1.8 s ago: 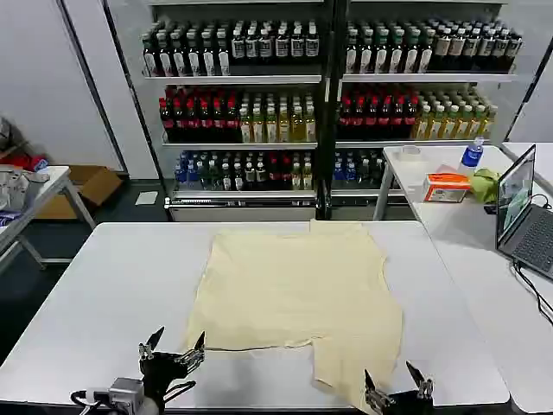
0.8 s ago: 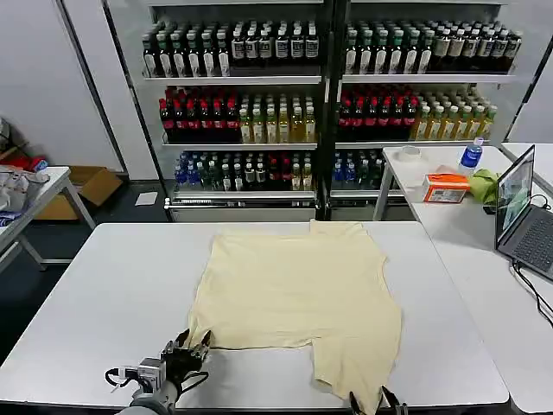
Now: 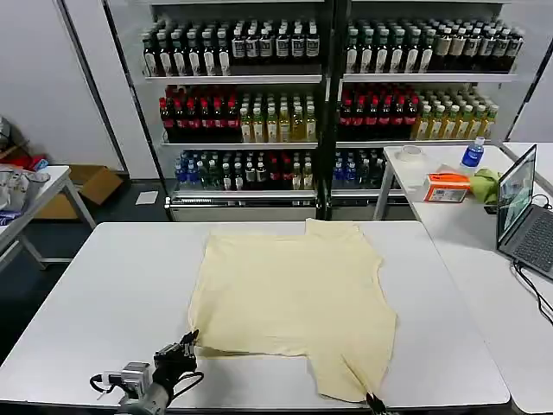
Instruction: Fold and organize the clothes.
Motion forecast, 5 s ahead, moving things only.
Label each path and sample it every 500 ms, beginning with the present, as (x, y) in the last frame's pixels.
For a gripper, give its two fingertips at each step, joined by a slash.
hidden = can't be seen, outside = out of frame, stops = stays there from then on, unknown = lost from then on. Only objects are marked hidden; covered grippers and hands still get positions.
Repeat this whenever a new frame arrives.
pale yellow T-shirt: (299, 299) (291, 300) (287, 291) (285, 283) (285, 280) stops
robot's left gripper: (197, 333)/(197, 333) (187, 323)/(187, 323) (184, 316)/(185, 316) (188, 311)/(189, 311) (194, 300)/(195, 300) (185, 289)/(213, 297) (182, 293)/(210, 299) (176, 311)/(205, 314) (178, 312)/(206, 315) (192, 306)/(192, 306) (192, 308)/(192, 308)
robot's right gripper: (368, 384)/(368, 384) (383, 350)/(383, 350) (379, 315)/(379, 315) (369, 291)/(369, 291) (355, 270)/(355, 270) (332, 272)/(360, 263) (336, 279)/(364, 270) (352, 301)/(382, 294) (353, 312)/(381, 307) (363, 310)/(363, 310) (367, 312)/(367, 312)

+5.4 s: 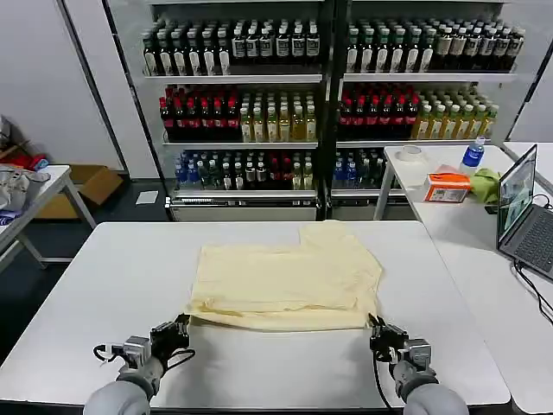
pale yellow T-shirt: (288, 283) (289, 298) (289, 312) (288, 325) stops
robot's left gripper: (191, 315)/(191, 315) (186, 333)/(187, 334) (178, 360)/(178, 360) (157, 369)/(190, 374) (140, 352)/(175, 356) (128, 317)/(163, 319) (156, 295)/(187, 296) (176, 280)/(204, 281) (183, 279)/(209, 279) (198, 281)/(199, 281) (202, 287)/(202, 287)
robot's right gripper: (371, 316)/(371, 316) (379, 330)/(379, 330) (386, 357)/(386, 357) (370, 365)/(403, 356) (377, 330)/(412, 322) (363, 302)/(395, 296) (347, 271)/(375, 267) (338, 251)/(364, 248) (332, 250)/(357, 248) (343, 254)/(343, 254) (340, 255)/(340, 255)

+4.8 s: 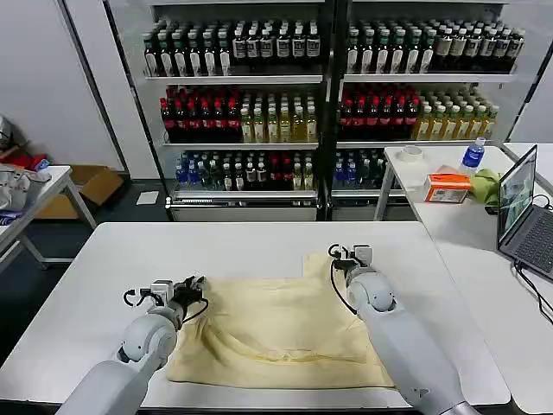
pale yellow T-shirt: (288, 328) (288, 328) (288, 327) (289, 330) (288, 338) (288, 347) (288, 350) (288, 350) (279, 349) (269, 348) (258, 347)
robot's left gripper: (200, 285)/(201, 285) (204, 286)/(204, 286) (194, 277)/(194, 277) (190, 283)/(191, 283) (188, 302)/(189, 302) (187, 322)/(187, 322) (176, 330)/(205, 332) (175, 335)/(205, 333) (205, 340)/(205, 340) (207, 342)/(207, 342) (178, 335)/(178, 334)
robot's right gripper: (341, 255)/(341, 255) (341, 251)/(341, 251) (347, 241)/(347, 241) (359, 251)/(359, 251) (372, 276)/(372, 276) (381, 309)/(381, 309) (364, 330)/(396, 326) (367, 334)/(400, 330) (372, 334)/(405, 331) (374, 332)/(409, 329) (379, 329)/(413, 327)

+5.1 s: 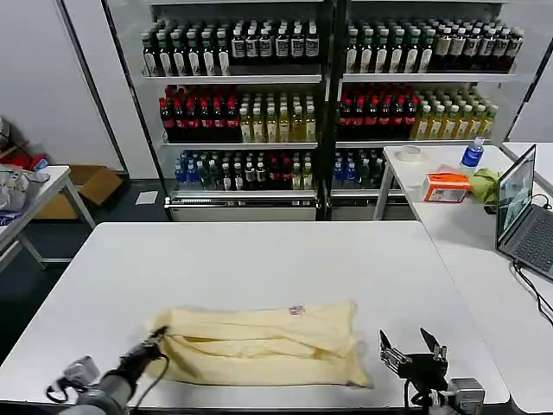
pale yellow T-shirt: (256, 347) (238, 341) (227, 337) (246, 337) (249, 338) (249, 338) (249, 338) (249, 338) (249, 338) (241, 334) (232, 330)
robot's left gripper: (165, 331)/(166, 331) (116, 307)/(116, 307) (175, 294)/(175, 294) (233, 295)/(233, 295) (249, 310)/(267, 296) (250, 307)/(269, 294) (201, 319)/(222, 306) (194, 328)/(216, 317) (218, 323)/(218, 323) (221, 324)/(221, 324) (206, 311)/(206, 311)
robot's right gripper: (380, 328)/(414, 327) (384, 331)/(419, 329) (388, 340)/(424, 337) (387, 340)/(422, 337) (384, 336)/(419, 333) (380, 333)/(414, 330) (376, 331)/(410, 329) (380, 331)/(415, 329) (385, 333)/(420, 330) stops

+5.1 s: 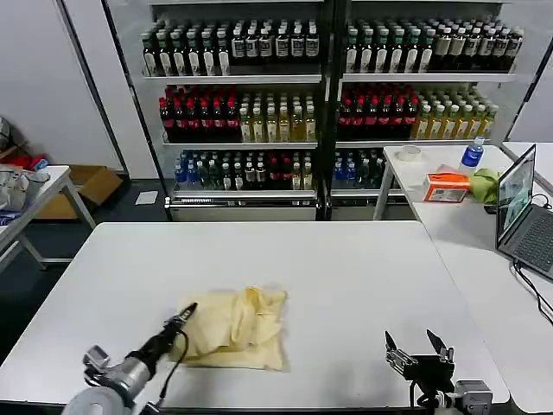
pale yellow T-shirt: (230, 329) (139, 311) (135, 308) (182, 309) (223, 306) (264, 303) stops
robot's left gripper: (197, 308)/(197, 308) (98, 278)/(99, 277) (147, 295)/(148, 295) (226, 296)/(226, 296) (268, 286)/(292, 281) (284, 269)/(310, 267) (216, 257)/(245, 255) (146, 273)/(180, 271) (132, 280)/(168, 278) (128, 283)/(164, 281) (128, 284)/(163, 283)
robot's right gripper: (384, 330)/(420, 328) (380, 327)/(414, 325) (380, 328)/(415, 326) (377, 329)/(411, 327) (376, 323)/(410, 322) (375, 312)/(409, 310) (367, 298)/(401, 294) (364, 289)/(399, 284) (355, 290)/(389, 285) (329, 297)/(358, 299) (301, 296)/(325, 304)

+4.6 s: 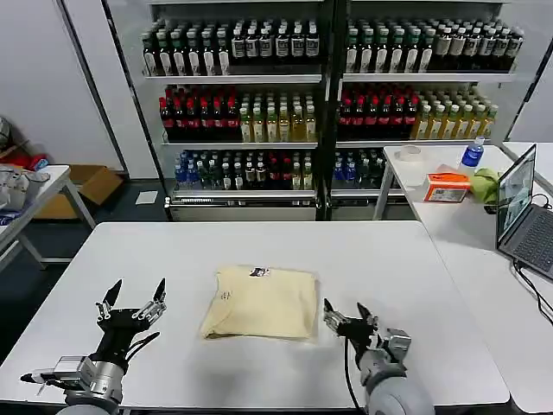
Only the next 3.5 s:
pale yellow T-shirt: (264, 303) (264, 303) (262, 303) (266, 301) (271, 299) (275, 299) stops
robot's left gripper: (128, 283)/(164, 282) (127, 285)/(163, 283) (127, 284)/(163, 282) (131, 284)/(166, 283) (136, 286)/(171, 284) (139, 287)/(174, 286) (141, 289)/(176, 288) (147, 291)/(182, 290)
robot's right gripper: (323, 298)/(351, 301) (297, 293)/(321, 302) (295, 293)/(295, 294) (298, 294)/(298, 294) (307, 288)/(307, 288) (302, 272)/(325, 282) (335, 263)/(364, 264) (355, 280)/(390, 276)

